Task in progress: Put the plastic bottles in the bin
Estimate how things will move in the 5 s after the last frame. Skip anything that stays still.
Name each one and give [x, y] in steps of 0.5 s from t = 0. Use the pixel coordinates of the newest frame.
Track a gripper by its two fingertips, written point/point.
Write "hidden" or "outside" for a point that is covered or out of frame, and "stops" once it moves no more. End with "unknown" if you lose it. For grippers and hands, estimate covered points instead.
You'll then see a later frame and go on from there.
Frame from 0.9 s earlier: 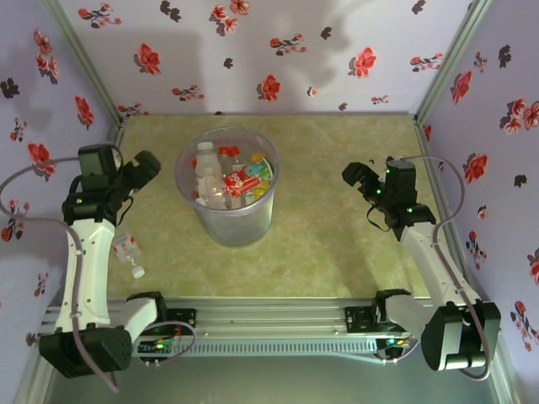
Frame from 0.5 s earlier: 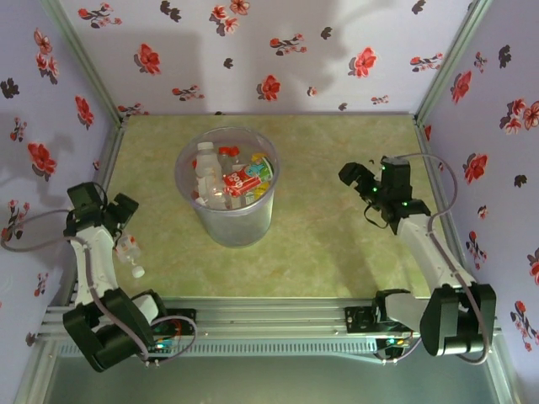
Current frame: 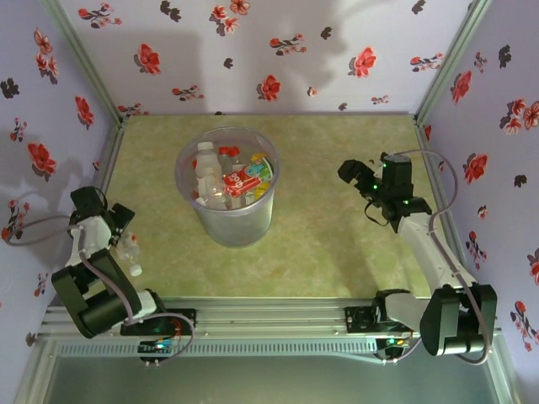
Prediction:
clear plastic bottle with white cap and red-white label: [125, 243] [125, 243] [127, 239] [122, 221] [116, 179] [144, 135] [193, 121] [223, 140] [223, 153] [223, 161] [223, 161]
robot's left gripper: [106, 244]/[123, 218] [106, 240]/[119, 218] [111, 233]/[118, 218] [109, 224]/[116, 209] [89, 174]/[97, 160] [122, 122]/[131, 113] [193, 95]/[204, 93] [230, 122]/[239, 128] [233, 138]/[243, 148] [229, 137]/[250, 156] [222, 139]/[239, 153]
robot's right gripper: [344, 168]/[365, 183] [345, 168]/[366, 183] [346, 169]/[367, 185] [346, 170]/[367, 186] [347, 169]/[368, 185] [349, 168]/[370, 184] [351, 169]/[373, 185] [353, 174]/[375, 190] stops

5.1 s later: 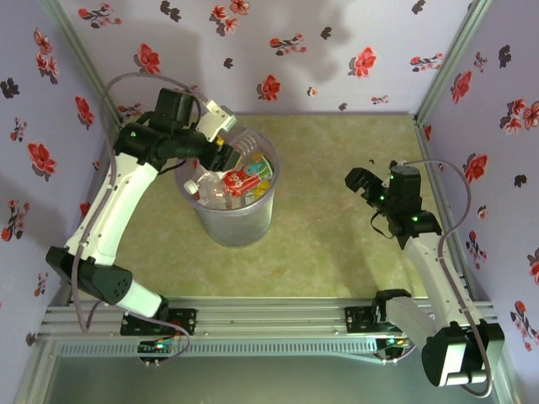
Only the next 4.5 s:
robot's left gripper: [223, 143]/[238, 156] [224, 150]/[236, 159] [217, 141]/[239, 157] [199, 129]/[228, 144] [115, 148]/[151, 142] [119, 205]/[150, 193] [130, 198]/[158, 187] [143, 194]/[172, 187] stops
robot's right gripper: [352, 175]/[375, 190] [352, 175]/[375, 190] [352, 175]/[375, 190] [352, 175]/[374, 191] [356, 167]/[382, 180] [365, 182]/[393, 195] [373, 181]/[402, 191] [371, 189]/[400, 196] [369, 185]/[398, 192] [370, 185]/[399, 192]

